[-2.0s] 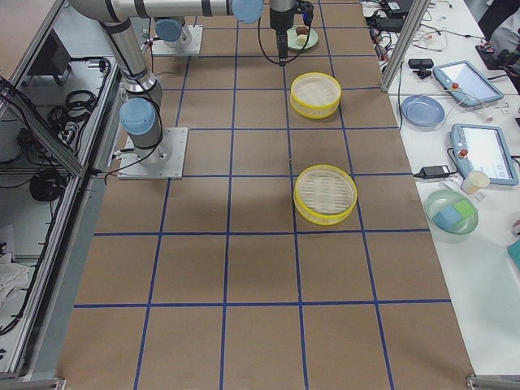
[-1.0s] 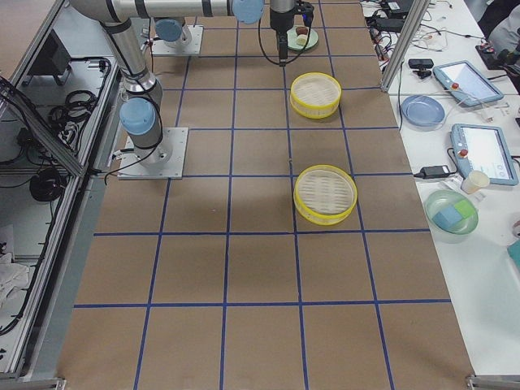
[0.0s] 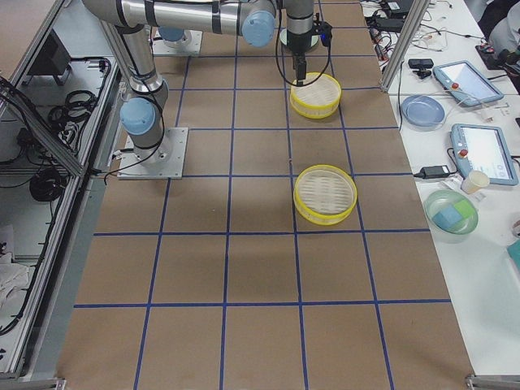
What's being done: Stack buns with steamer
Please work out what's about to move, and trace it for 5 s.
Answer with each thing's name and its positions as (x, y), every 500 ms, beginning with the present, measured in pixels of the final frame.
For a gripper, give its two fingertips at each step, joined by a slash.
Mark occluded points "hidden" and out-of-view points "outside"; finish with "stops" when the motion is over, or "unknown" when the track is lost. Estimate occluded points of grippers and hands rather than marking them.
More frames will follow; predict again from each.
yellow steamer tray: (325, 194) (325, 194) (325, 194) (325, 194) (325, 194) (325, 194) (325, 195) (326, 194) (327, 191) (329, 181) (330, 170)
white bun: hidden hidden (301, 40) (301, 40) (301, 40) (301, 40) (304, 40) (311, 41) (322, 43) (323, 57) (319, 71)
right gripper: (300, 86)/(301, 80) (319, 118)/(321, 109) (338, 156)/(341, 150) (336, 194)/(339, 187) (335, 215)/(337, 207) (333, 225)/(335, 217) (333, 228)/(334, 222) (335, 225)/(335, 221) (336, 220)/(336, 216) (338, 208)/(338, 204) (339, 196)/(339, 192)
left gripper: outside outside outside (302, 10)/(302, 6) (302, 20)/(302, 15) (301, 35)/(302, 30) (304, 40)/(305, 35) (312, 40)/(313, 36) (321, 43)/(324, 39) (322, 57)/(325, 53) (317, 71)/(322, 67)

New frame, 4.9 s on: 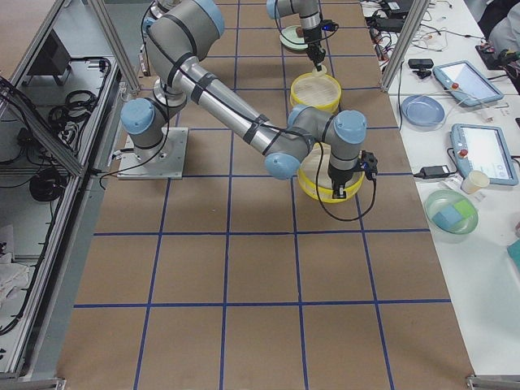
yellow steamer tray: (330, 172) (330, 157) (331, 142) (327, 118) (323, 102) (319, 94) (315, 86) stops
right gripper: (339, 198)/(339, 194) (337, 182)/(337, 178) (336, 166)/(336, 162) (330, 139)/(330, 135) (323, 121)/(323, 118) (317, 111)/(317, 108) (312, 102)/(312, 99) stops
left gripper: (318, 71)/(322, 67) (314, 70)/(323, 67) (310, 69)/(324, 67) (315, 46)/(326, 45) (313, 33)/(321, 31) (305, 30)/(311, 28) (298, 28)/(302, 25) (300, 30)/(304, 26) (302, 31)/(306, 28) stops

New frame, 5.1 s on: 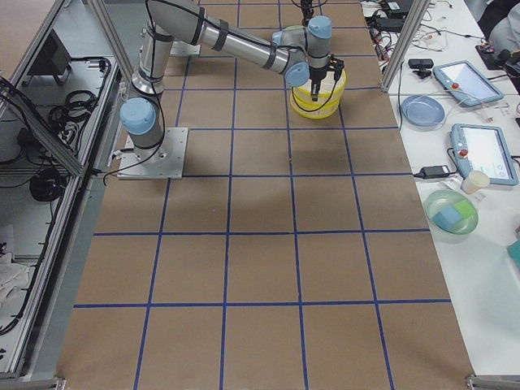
brown bun: hidden hidden hidden hidden hidden hidden (327, 35) (323, 52) (319, 73) (316, 89) (316, 89)
right gripper: (314, 102)/(314, 98) (315, 103)/(315, 99) (315, 104)/(315, 100) (309, 95)/(309, 90) (300, 82)/(300, 77) (289, 70)/(289, 64) (271, 58)/(271, 53) (272, 56)/(272, 51) (278, 57)/(278, 52) (282, 57)/(282, 52) (284, 57)/(284, 52)
left gripper: (305, 29)/(310, 27) (305, 29)/(310, 27) (305, 29)/(310, 27) (308, 31)/(313, 28) (312, 33)/(317, 30) (316, 34)/(321, 31) (322, 36)/(328, 32) (321, 44)/(329, 39) (318, 53)/(330, 47) (315, 60)/(330, 54) outside

